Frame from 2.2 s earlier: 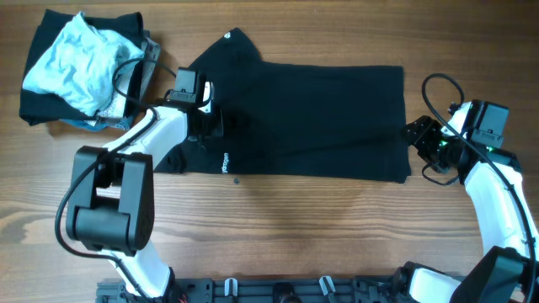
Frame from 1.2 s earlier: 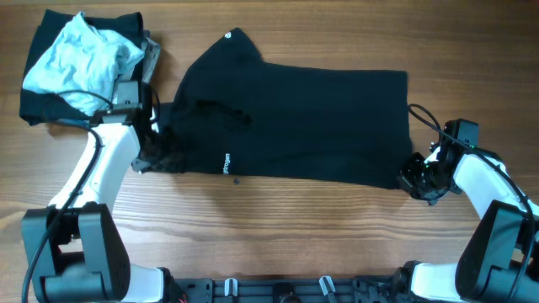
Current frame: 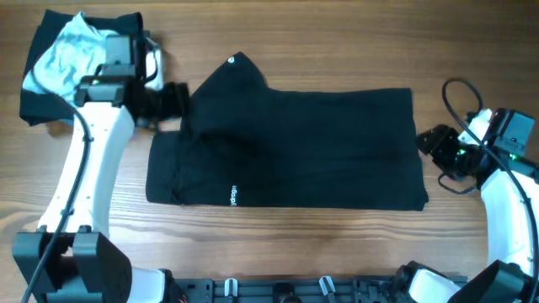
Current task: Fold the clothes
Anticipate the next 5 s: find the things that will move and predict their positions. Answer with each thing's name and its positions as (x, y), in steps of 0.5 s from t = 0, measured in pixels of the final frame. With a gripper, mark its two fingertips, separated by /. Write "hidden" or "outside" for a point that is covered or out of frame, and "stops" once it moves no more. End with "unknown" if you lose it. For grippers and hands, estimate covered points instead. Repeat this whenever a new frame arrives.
black shirt: (285, 146) (285, 146) (285, 146) (285, 146) (285, 146) (285, 147) (286, 156) (286, 168) stops
robot's left gripper: (161, 114)/(192, 106) (212, 61)/(242, 64) (231, 67)/(231, 67) (222, 66)/(222, 66) (222, 67)/(222, 67) (222, 67)/(222, 67) (213, 97)/(213, 97) (202, 143)/(203, 143) (194, 160)/(205, 160) (195, 122)/(215, 124) (189, 112)/(211, 115)
robot's right gripper: (419, 137)/(436, 153) (409, 133)/(423, 147) (431, 105)/(450, 117) (403, 91)/(425, 101) (405, 81)/(423, 90) (408, 89)/(408, 89) (430, 122)/(430, 123) (425, 143)/(425, 144) (417, 149)/(444, 169) (409, 156)/(436, 181) (400, 169)/(400, 169)

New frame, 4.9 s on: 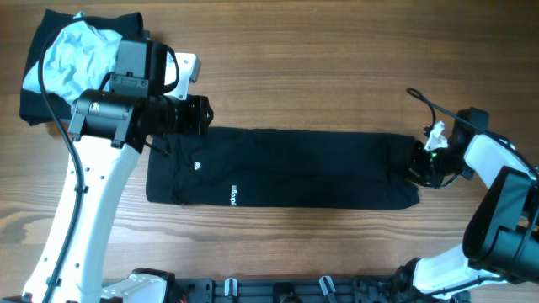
robot's left gripper: (189, 112)/(211, 115) (188, 110)/(211, 113) (188, 108)/(211, 111) (194, 108)/(205, 110) (194, 105)/(207, 107) (193, 102)/(209, 105) (190, 113)/(210, 115) (180, 142)/(219, 137) (191, 165)/(219, 156) (216, 169)/(231, 163) (217, 174)/(232, 165)
robot's right gripper: (397, 168)/(399, 169) (412, 143)/(413, 143) (314, 148)/(319, 150) (334, 146)/(335, 146) (300, 143)/(303, 144) (293, 178)/(293, 178) (302, 146)/(302, 146) (309, 121)/(320, 124) (329, 128)/(344, 132) (338, 144)/(341, 145) (342, 169)/(344, 170)

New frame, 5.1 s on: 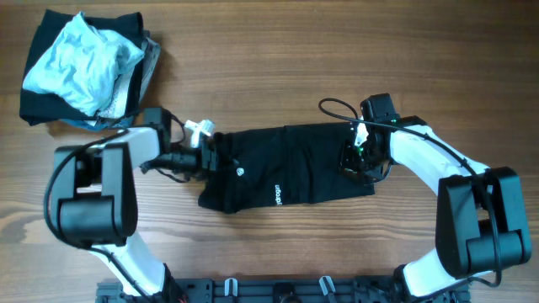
black shirt: (286, 167) (260, 170) (257, 158) (274, 157) (274, 157) (274, 157) (277, 157) (280, 157) (280, 157) (280, 157) (270, 157)
robot's left gripper: (227, 172)/(238, 166) (202, 170)/(202, 170) (263, 139)/(266, 139) (262, 131)/(281, 131) (221, 114)/(237, 112) (221, 113)/(238, 111) (220, 113)/(240, 111) (219, 111)/(242, 109) (218, 117)/(225, 117) (256, 159)/(258, 159) (204, 126)/(205, 125)
robot's right gripper: (342, 169)/(344, 169) (350, 164)/(352, 164) (359, 149)/(361, 150) (335, 147)/(350, 148) (307, 152)/(313, 150) (332, 153)/(332, 153) (312, 144)/(315, 143) (334, 153)/(335, 153) (306, 116)/(308, 116) (308, 117)/(315, 119) (308, 102)/(319, 103)

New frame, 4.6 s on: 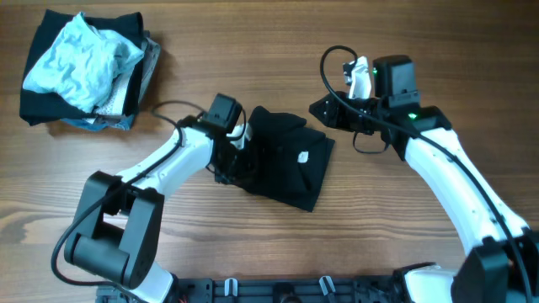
black shirt: (280, 157) (268, 157) (265, 157) (271, 153) (232, 99) (176, 48) (97, 56) (78, 57) stops
robot's left gripper: (258, 176)/(260, 175) (201, 113)/(209, 109) (208, 181)/(236, 159) (246, 170)/(258, 154) (250, 156)/(250, 156) (127, 22)/(128, 21) (56, 88)/(70, 57) (161, 99)/(206, 119) stops
robot's right gripper: (311, 108)/(319, 110) (295, 104)/(306, 104) (285, 140)/(289, 143) (285, 140)/(289, 143) (300, 131)/(305, 133) (318, 120)/(325, 123) (320, 124)/(327, 127) (348, 126)/(395, 115) (377, 137)/(434, 127) (364, 161)/(410, 153) (363, 161)/(408, 153)

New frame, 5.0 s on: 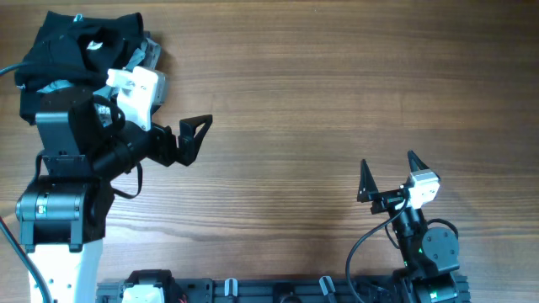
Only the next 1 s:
robot's left gripper: (165, 98)/(209, 118) (152, 102)/(203, 129) (156, 149)/(205, 170)

